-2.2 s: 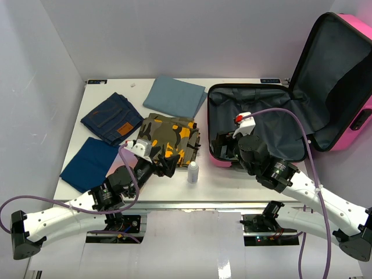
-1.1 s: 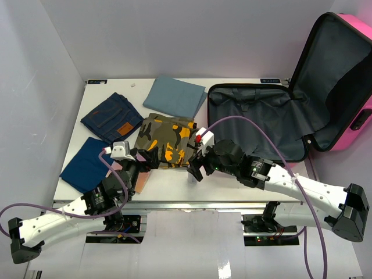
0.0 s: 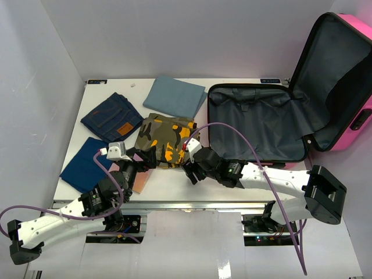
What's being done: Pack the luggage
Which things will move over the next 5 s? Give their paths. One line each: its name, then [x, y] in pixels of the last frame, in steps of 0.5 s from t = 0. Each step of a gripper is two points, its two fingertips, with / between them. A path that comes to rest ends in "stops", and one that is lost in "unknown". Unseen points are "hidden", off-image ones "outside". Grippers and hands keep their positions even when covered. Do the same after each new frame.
white bottle: [193, 173] hidden hidden [255, 105] hidden hidden hidden [277, 124] hidden [277, 124] [277, 124]
robot's left gripper: [136, 147]/[155, 146] [138, 147]/[156, 147] [137, 147]/[156, 146] [140, 147]/[158, 147] [143, 149]/[162, 149] [142, 149]/[160, 150] [144, 149]/[162, 150] [143, 149]/[161, 150] [137, 146]/[155, 140] [118, 143]/[134, 133] [105, 143]/[119, 132]
robot's right gripper: [186, 174]/[196, 164] [189, 169]/[196, 163] [200, 112]/[211, 108] [261, 113]/[271, 113] [279, 126]/[288, 126] [279, 118]/[287, 118] [274, 114]/[285, 113] [271, 112]/[282, 111] [222, 104]/[235, 101] [188, 148]/[199, 143] [156, 175]/[168, 169]

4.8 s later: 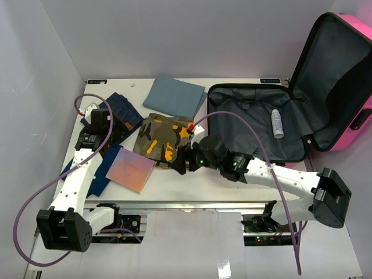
pink book: [130, 170] [130, 170] [130, 170] [130, 170] [130, 170] [131, 170] [143, 163] [157, 155] [200, 120] [244, 120] [259, 125]
robot's left gripper: [111, 140]/[125, 129] [104, 145]/[117, 134] [102, 144]/[116, 133] [100, 143]/[114, 132] [99, 142]/[113, 130] [99, 141]/[114, 129] [103, 139]/[117, 128] [105, 140]/[119, 129] [108, 137]/[121, 128] [126, 134]/[139, 126] [133, 133]/[146, 125]
robot's right gripper: [171, 164]/[183, 158] [152, 177]/[164, 172] [144, 174]/[155, 170] [140, 173]/[150, 172] [139, 172]/[148, 171] [147, 171]/[148, 171] [161, 170]/[162, 170] [167, 160]/[168, 160] [199, 131]/[200, 131] [257, 121]/[258, 122] [266, 134]/[266, 135]

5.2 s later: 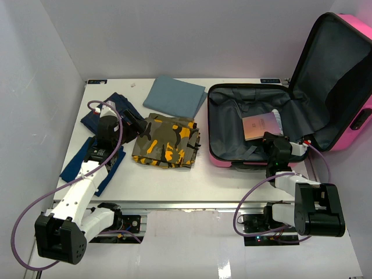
folded camouflage trousers: [167, 141] [167, 141] [167, 141] [167, 141] [167, 141] [167, 141] [167, 141] [167, 141] [163, 147] [156, 155] [155, 155]
robot's left gripper: [133, 130]/[146, 122] [133, 128]/[146, 120] [134, 135]/[147, 127] [134, 140]/[148, 132] [134, 145]/[146, 137] [141, 159]/[153, 149] [148, 169]/[158, 155] [153, 170]/[160, 154] [156, 164]/[157, 163] [137, 181]/[141, 173] [134, 183]/[142, 170]
robot's right gripper: [266, 133]/[267, 134] [272, 125]/[274, 135] [277, 118]/[281, 126] [258, 122]/[262, 125] [255, 117]/[262, 121] [230, 114]/[241, 115] [220, 119]/[232, 118] [219, 121]/[231, 120] [203, 124]/[217, 120] [176, 130]/[189, 120] [163, 147]/[173, 137]

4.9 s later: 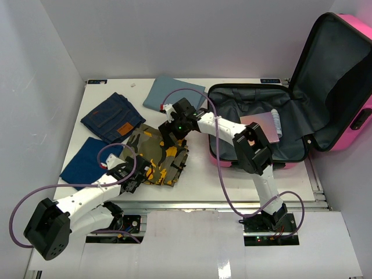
folded camouflage trousers: [155, 155] [155, 155] [155, 155] [156, 158] [159, 163] [165, 152] [182, 123] [222, 118] [246, 122] [244, 126] [244, 127]
robot's left gripper: [134, 183]/[142, 170] [134, 182]/[141, 169] [134, 181]/[140, 168] [137, 173]/[137, 173] [137, 171]/[137, 171] [143, 153]/[143, 153] [164, 117]/[164, 117] [215, 99]/[215, 99] [226, 113]/[226, 113] [220, 112]/[231, 112] [218, 97]/[234, 98]
robot's right gripper: [165, 146]/[176, 136] [161, 145]/[171, 135] [162, 149]/[171, 139] [167, 150]/[169, 148] [173, 156]/[174, 155] [178, 147]/[179, 147] [192, 124]/[193, 124] [245, 109]/[246, 109] [253, 123]/[254, 123] [251, 123]/[263, 125] [261, 116]/[263, 117]

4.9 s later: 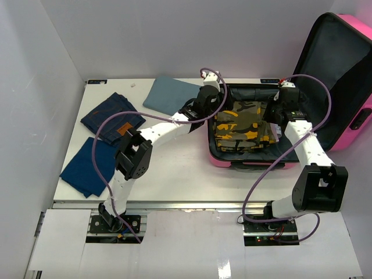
folded dark blue jeans: [113, 119] [113, 119] [113, 119] [116, 120] [127, 125] [137, 130] [145, 136] [150, 145] [155, 153] stops
robot's left gripper: [218, 100]/[234, 100] [209, 100]/[225, 102] [150, 103]/[165, 97] [118, 123]/[129, 112] [118, 123]/[129, 116] [138, 129]/[149, 124] [152, 146]/[165, 141] [154, 157]/[168, 152] [134, 133]/[148, 121] [121, 149]/[134, 136] [126, 151]/[138, 141]
robot's right gripper: [263, 116]/[268, 117] [260, 128]/[260, 128] [260, 122]/[260, 122] [259, 120]/[261, 121] [239, 112]/[245, 112] [235, 112]/[242, 113] [229, 115]/[238, 115] [209, 125]/[221, 121] [170, 136]/[185, 129] [169, 153]/[184, 145] [168, 162]/[181, 154]

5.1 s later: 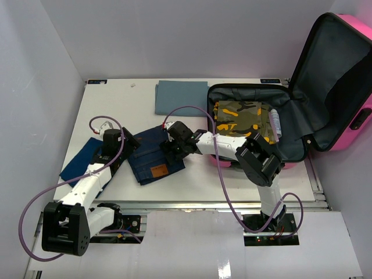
folded dark blue jeans: [155, 155] [168, 156] [170, 156] [169, 155] [168, 154] [168, 153] [170, 144] [183, 123] [219, 114] [243, 120] [245, 125]
robot's left gripper: [127, 152]/[139, 141] [133, 153]/[145, 144] [139, 155]/[151, 146] [148, 149]/[148, 148] [147, 146]/[147, 146] [145, 144]/[145, 144] [149, 133]/[149, 133] [161, 108]/[161, 108] [207, 95]/[207, 95] [231, 107]/[231, 107] [222, 108]/[229, 109]
robot's right gripper: [168, 162]/[181, 154] [185, 163]/[189, 161] [188, 162]/[191, 161] [186, 163]/[198, 158] [183, 162]/[191, 159] [182, 159]/[186, 157] [187, 152]/[190, 150] [191, 134]/[195, 132] [231, 124]/[235, 124] [261, 127]/[264, 128] [257, 130]/[265, 131]

